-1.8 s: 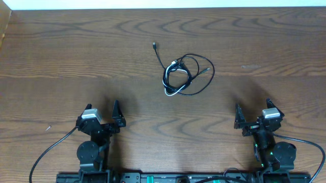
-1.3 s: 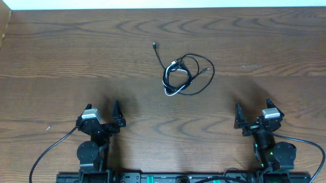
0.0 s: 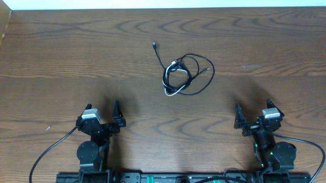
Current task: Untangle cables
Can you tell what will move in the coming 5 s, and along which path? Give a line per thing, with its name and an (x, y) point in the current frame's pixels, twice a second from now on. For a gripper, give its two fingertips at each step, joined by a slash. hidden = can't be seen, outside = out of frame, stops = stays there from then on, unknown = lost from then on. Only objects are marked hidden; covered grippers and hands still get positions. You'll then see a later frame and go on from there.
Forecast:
robot's left gripper: (92, 105)/(117, 102) (92, 105)/(117, 102) (92, 104)/(117, 102) (91, 103)/(116, 100) (91, 100)/(118, 99) (93, 82)/(121, 85) (98, 71)/(125, 76) (100, 63)/(127, 69) (103, 56)/(129, 61) (126, 54)/(149, 60) (133, 55)/(156, 57)
robot's right gripper: (237, 104)/(265, 100) (237, 104)/(265, 100) (237, 104)/(266, 100) (238, 103)/(267, 98) (237, 103)/(266, 97) (234, 104)/(262, 97) (234, 102)/(262, 94) (231, 85)/(258, 75) (228, 65)/(250, 55) (219, 58)/(233, 52) (219, 56)/(234, 52)

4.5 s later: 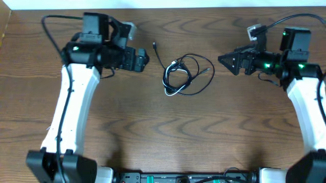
black cable: (184, 74) (184, 74) (184, 74) (184, 74) (184, 74) (184, 74) (184, 75) (183, 76) (179, 70) (175, 68) (171, 66)
white cable: (174, 78) (174, 78) (174, 78) (174, 78) (174, 78) (174, 78) (173, 78) (171, 79) (176, 66) (176, 61) (172, 60)
robot's left gripper: (126, 54)/(149, 60) (133, 55)/(156, 57) (138, 59)/(157, 60) (151, 73)/(167, 74) (156, 76)/(169, 77) (158, 75)/(168, 76) (160, 77)/(166, 77) (161, 77)/(162, 77) (165, 58)/(167, 58) (166, 59)/(167, 59) (155, 56)/(156, 56)
robot's right gripper: (219, 58)/(233, 52) (219, 56)/(234, 52) (218, 56)/(231, 53) (210, 59)/(224, 56) (209, 60)/(224, 57) (208, 61)/(223, 57) (208, 61)/(223, 57) (209, 58)/(223, 55) (203, 47)/(215, 48) (194, 50)/(206, 53) (189, 61)/(200, 63)

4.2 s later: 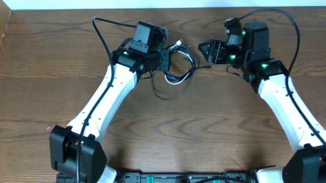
black cable: (178, 69) (173, 67) (169, 66) (165, 64) (166, 65) (176, 64) (193, 66) (206, 79) (212, 85) (206, 79) (201, 68)
white cable: (179, 63) (175, 61) (170, 59) (166, 57) (165, 56) (164, 54) (169, 57) (186, 65) (193, 67) (183, 60) (177, 47)
robot's left gripper: (166, 59)/(167, 59) (163, 58)/(164, 58) (154, 54)/(155, 54) (154, 53)/(155, 53) (154, 53)/(155, 53) (149, 52)/(150, 51) (149, 52)/(150, 52) (173, 62)/(174, 62) (185, 62)/(186, 62) (170, 56)/(171, 57) (156, 43)/(157, 42)
robot's right gripper: (199, 46)/(211, 47) (193, 58)/(205, 60) (179, 67)/(191, 69) (164, 78)/(174, 79) (172, 78)/(173, 78) (211, 64)/(211, 64) (279, 60)/(279, 60) (289, 68)/(289, 69) (270, 54)/(286, 63) (226, 57)/(240, 58) (210, 57)/(221, 56)

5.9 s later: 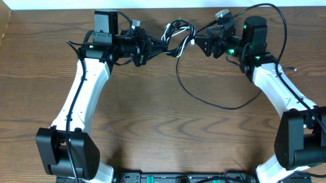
white cable: (178, 38) (178, 38) (179, 37) (181, 34) (183, 31) (184, 31) (184, 31) (181, 29) (178, 27) (176, 27) (174, 27)
robot's left gripper: (166, 46)/(166, 45) (166, 46)/(166, 45) (165, 45)/(166, 44) (168, 36)/(168, 35) (170, 37)/(170, 36) (170, 38)/(170, 37) (170, 38)/(170, 37) (169, 36)/(169, 35) (164, 34)/(165, 33) (163, 34)/(163, 33) (162, 33)/(162, 32)
robot's right gripper: (194, 39)/(205, 31) (196, 45)/(196, 45) (204, 43)/(208, 42) (224, 34)/(229, 35) (207, 44)/(208, 35) (203, 46)/(202, 36) (206, 42)/(205, 30) (200, 38)/(200, 38) (198, 39)/(198, 39) (191, 40)/(191, 40) (191, 41)/(191, 41)

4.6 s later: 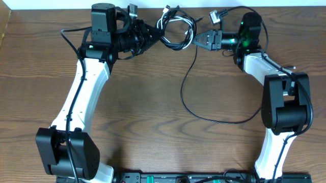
black cable: (201, 59) (200, 60) (201, 70) (197, 68) (191, 72) (186, 76) (185, 77) (186, 79) (188, 81) (188, 83) (187, 86)
white cable: (175, 27) (174, 27) (172, 34) (167, 33) (161, 40) (155, 45) (154, 48) (156, 50) (161, 53) (163, 58) (163, 63)
robot's left gripper: (163, 34)/(163, 33) (161, 33)/(162, 32) (161, 34)/(162, 33) (157, 34)/(157, 33) (150, 40)/(151, 40) (146, 44)/(147, 43) (145, 46)/(146, 46) (145, 48)/(145, 48) (154, 52)/(155, 51) (159, 57)/(160, 57) (159, 61)/(160, 60)
robot's right gripper: (191, 40)/(191, 40) (190, 44)/(190, 44) (191, 58)/(191, 58) (197, 58)/(210, 60) (197, 61)/(217, 64) (197, 61)/(217, 64) (197, 62)/(216, 65) (197, 63)/(217, 66) (197, 64)/(217, 67) stops

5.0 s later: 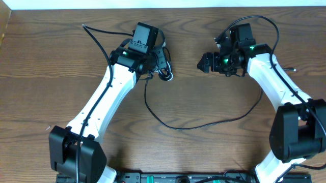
black cable: (187, 86) (192, 84) (200, 83) (204, 83) (206, 83) (207, 81) (212, 79) (223, 76) (229, 74) (227, 74) (226, 74)
white cable: (163, 63) (169, 59) (181, 58) (186, 59) (186, 59) (189, 61) (200, 65) (220, 65) (229, 66) (224, 65) (222, 66)
robot's left gripper: (159, 61)/(160, 60) (165, 57)/(166, 57) (174, 57)/(175, 57) (178, 58)/(179, 58) (176, 57)/(177, 56) (166, 57)/(166, 57) (144, 63)/(145, 63) (143, 63)/(144, 63) (163, 55)/(164, 54) (169, 56)/(176, 54) (189, 60)/(199, 59)
robot's right gripper: (198, 66)/(216, 68) (194, 51)/(213, 50) (186, 52)/(203, 51) (190, 51)/(202, 49) (203, 53)/(203, 53) (207, 56)/(207, 56) (248, 59)/(248, 59) (244, 58)/(245, 59) (230, 59)/(230, 59) (234, 49)/(234, 49) (227, 53)/(227, 53)

